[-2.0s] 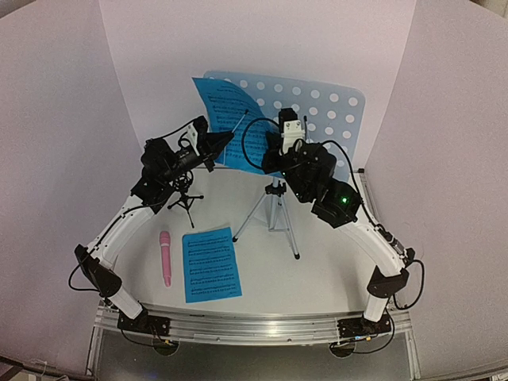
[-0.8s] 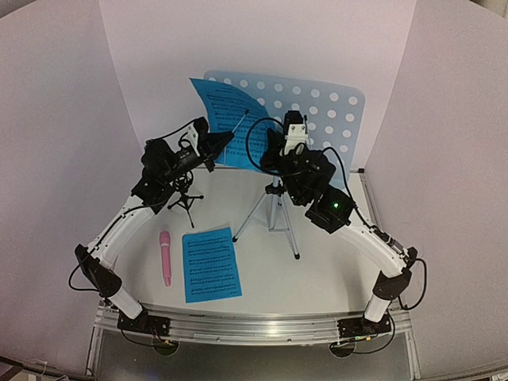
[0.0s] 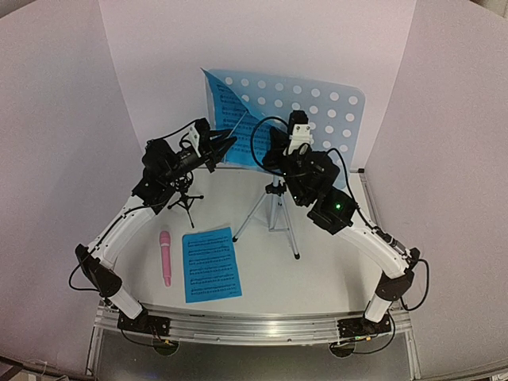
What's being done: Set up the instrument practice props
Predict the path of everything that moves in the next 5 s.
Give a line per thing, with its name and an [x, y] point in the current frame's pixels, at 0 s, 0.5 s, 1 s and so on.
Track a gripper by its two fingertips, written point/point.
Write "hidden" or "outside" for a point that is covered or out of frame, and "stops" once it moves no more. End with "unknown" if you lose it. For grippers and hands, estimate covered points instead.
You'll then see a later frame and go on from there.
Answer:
blue sheet music with title: [244, 125] [244, 125] [245, 120] [245, 117] stops
left gripper: [232, 129]/[237, 137] [232, 129]/[237, 137] [232, 129]/[237, 137] [228, 131]/[236, 141] [224, 133]/[234, 147] [200, 121]/[215, 139] [196, 130]/[211, 145] [202, 140]/[215, 154] stops
right gripper: [269, 128]/[272, 126] [269, 128]/[274, 127] [270, 128]/[281, 128] [273, 133]/[287, 133] [276, 139]/[292, 138] [276, 142]/[293, 142] [273, 146]/[287, 146] [276, 151]/[285, 150] [279, 157]/[282, 156] [278, 159]/[281, 158] [277, 154]/[281, 153]

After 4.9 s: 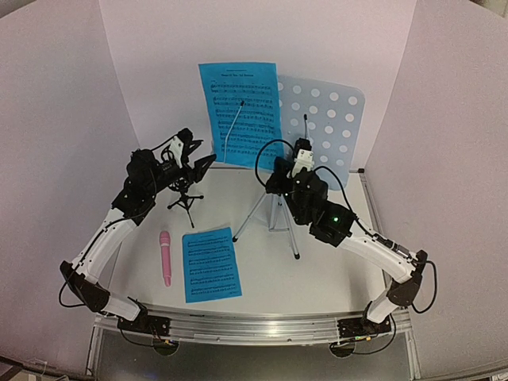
right gripper: [276, 157]/[279, 157] [280, 131]/[294, 129] [285, 100]/[306, 98] [265, 104]/[284, 99] [270, 102]/[280, 101] [268, 106]/[273, 105] [269, 106]/[272, 104] [267, 107]/[270, 106] [275, 102]/[279, 101] [273, 106]/[276, 104] [271, 107]/[275, 106]

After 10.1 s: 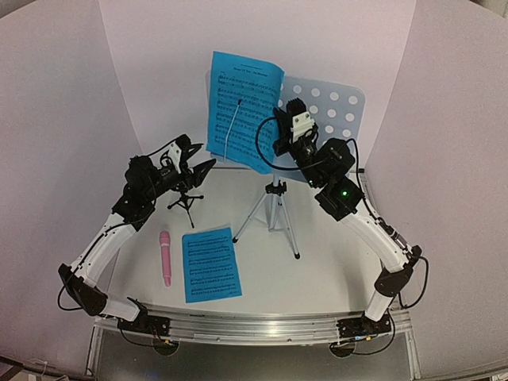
left gripper: [203, 144]/[216, 160] [203, 144]/[216, 160] [203, 144]/[215, 160] [201, 144]/[214, 161] [198, 145]/[212, 163] [192, 175]/[203, 198] [191, 243]/[190, 271] [197, 259]/[186, 279] [200, 266]/[189, 284] [203, 273]/[192, 289] [203, 274]/[193, 290]
right gripper: [273, 109]/[277, 107] [274, 107]/[279, 107] [275, 107]/[283, 106] [278, 111]/[292, 106] [281, 114]/[301, 105] [275, 140]/[300, 128] [257, 195]/[278, 182] [223, 246]/[233, 239] [228, 255]/[231, 242] [232, 261]/[232, 243] [222, 258]/[226, 248]

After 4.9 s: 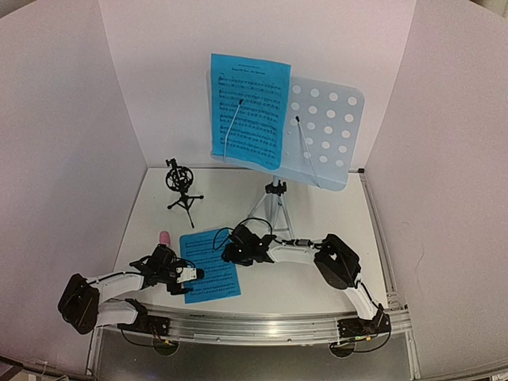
blue sheet music without title: [209, 266] [204, 267] [204, 265] [204, 265] [206, 261] [207, 260] [214, 259] [211, 244] [213, 225] [215, 204] [222, 199]
left gripper: [203, 274]/[193, 290] [204, 274]/[194, 290] [204, 271]/[194, 285] [200, 261]/[186, 271] [202, 268]/[188, 274] [202, 268]/[189, 274] [198, 223]/[194, 245] [162, 223]/[175, 243] [167, 212]/[178, 230] [180, 199]/[185, 214] [184, 194]/[191, 203]
right gripper: [222, 258]/[226, 248] [222, 258]/[225, 251] [223, 263]/[222, 247] [219, 260]/[217, 244] [216, 258]/[216, 246] [221, 257]/[221, 247] [224, 256]/[225, 248] [226, 233]/[228, 230] [230, 215]/[233, 212] [235, 196]/[238, 193] [247, 190]/[249, 186]

